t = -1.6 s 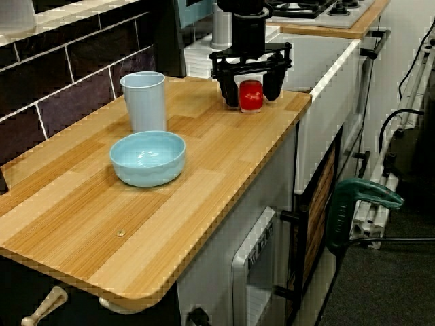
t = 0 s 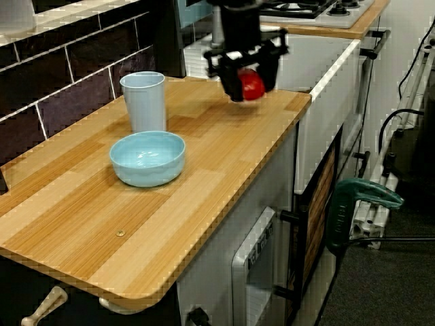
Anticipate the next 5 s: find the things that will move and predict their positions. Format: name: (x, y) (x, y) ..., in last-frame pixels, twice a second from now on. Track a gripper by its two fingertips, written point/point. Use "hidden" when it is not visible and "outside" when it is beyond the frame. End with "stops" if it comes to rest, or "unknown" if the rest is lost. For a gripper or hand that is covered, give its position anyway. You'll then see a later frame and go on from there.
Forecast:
small red jar with white lid: (249, 85) (218, 96) (187, 108) (155, 119) (149, 133) (148, 148) (148, 157) (148, 157) (148, 157) (171, 143) (192, 131)
light blue bowl: (148, 159) (148, 159) (148, 159) (148, 159) (148, 159) (148, 160) (148, 160) (148, 160) (148, 160) (171, 147) (191, 134)
black robot gripper: (237, 100)/(268, 90) (205, 113)/(237, 101) (172, 127)/(205, 113) (140, 140)/(174, 124) (129, 151)/(166, 132) (123, 161)/(163, 138) (107, 177)/(150, 151) (74, 202)/(121, 173) (42, 226)/(92, 196) (88, 200)/(130, 173) (126, 180)/(163, 156)

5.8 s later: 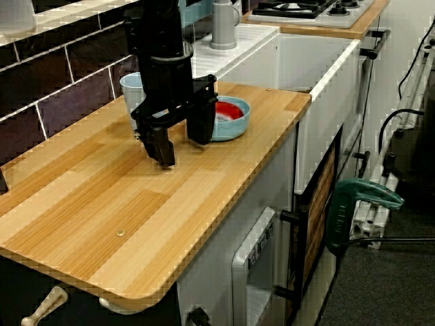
small red jar with white lid: (221, 114) (233, 103) (246, 92) (252, 87) (253, 85) stops
light blue bowl: (220, 118) (233, 107) (246, 97) (252, 91) (254, 90) stops
pale blue plastic cup: (145, 105) (145, 105) (145, 105) (145, 105) (145, 105) (145, 105) (145, 105) (145, 105) (145, 105) (159, 98) (171, 91)
black robot gripper: (168, 164)/(200, 143) (189, 150)/(219, 130) (211, 135)/(238, 117) (215, 125)/(243, 107) (209, 117)/(239, 98) (194, 114)/(226, 95) (146, 137)/(178, 114) (99, 159)/(131, 133) (87, 168)/(118, 142) (108, 159)/(136, 137) (132, 151)/(158, 131)

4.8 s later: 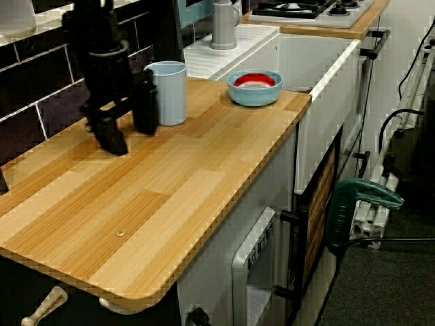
pale blue plastic cup: (167, 93) (177, 88) (183, 84) (184, 83) (185, 82) (185, 82) (185, 82) (199, 74) (204, 72) stops
black robot gripper: (120, 153)/(148, 134) (148, 146)/(174, 126) (163, 140)/(188, 119) (157, 134)/(184, 113) (152, 129)/(179, 107) (144, 128)/(171, 108) (137, 128)/(162, 109) (154, 120)/(178, 100) (158, 110)/(182, 90) (156, 85)/(182, 65) (152, 51)/(181, 32)

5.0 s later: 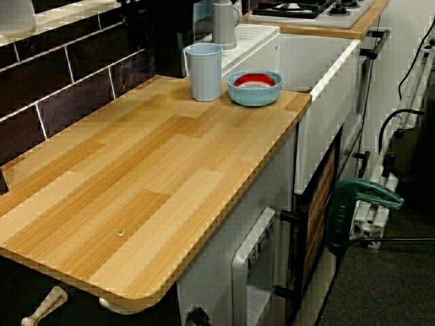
pale blue plastic cup: (205, 72) (205, 72) (205, 72) (205, 72) (205, 72) (202, 73) (199, 73) (189, 73) (179, 73) (160, 72) (135, 72)
black robot gripper: (152, 51)/(181, 32) (172, 53)/(200, 36) (192, 54)/(219, 40) (188, 60)/(215, 45) (185, 65)/(211, 51) (185, 68)/(202, 57) (186, 71)/(193, 63) (176, 73)/(183, 66) (166, 76)/(173, 68) (147, 77)/(155, 69) (123, 77)/(132, 69)

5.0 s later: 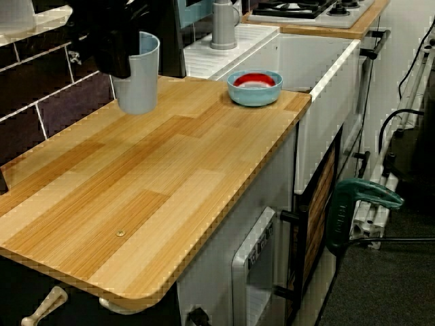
pale blue plastic cup: (135, 72) (111, 93) (101, 107) (95, 119) (91, 128) (92, 132) (93, 135) stops
black robot gripper: (123, 77)/(132, 69) (98, 98)/(107, 89) (85, 111)/(95, 101) (76, 122)/(86, 112) (70, 131)/(83, 118) (69, 137)/(90, 119) (67, 143)/(97, 120) (64, 146)/(100, 118) (54, 137)/(90, 107) (43, 127)/(80, 95) (31, 151)/(70, 119)

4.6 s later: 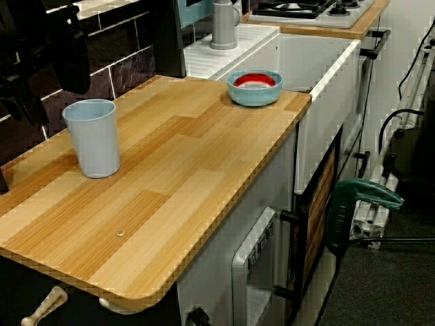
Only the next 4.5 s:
pale blue plastic cup: (94, 138) (94, 138) (94, 138) (102, 133) (119, 124) (144, 110) (169, 97) (184, 90) (196, 84) (203, 80)
black robot gripper: (41, 125)/(77, 93) (29, 158)/(68, 126) (16, 190)/(58, 158) (29, 205)/(69, 175) (58, 196)/(94, 168) (86, 169)/(119, 145) (114, 142)/(144, 121) (132, 138)/(161, 118) (149, 133)/(177, 114) (164, 127)/(191, 108)

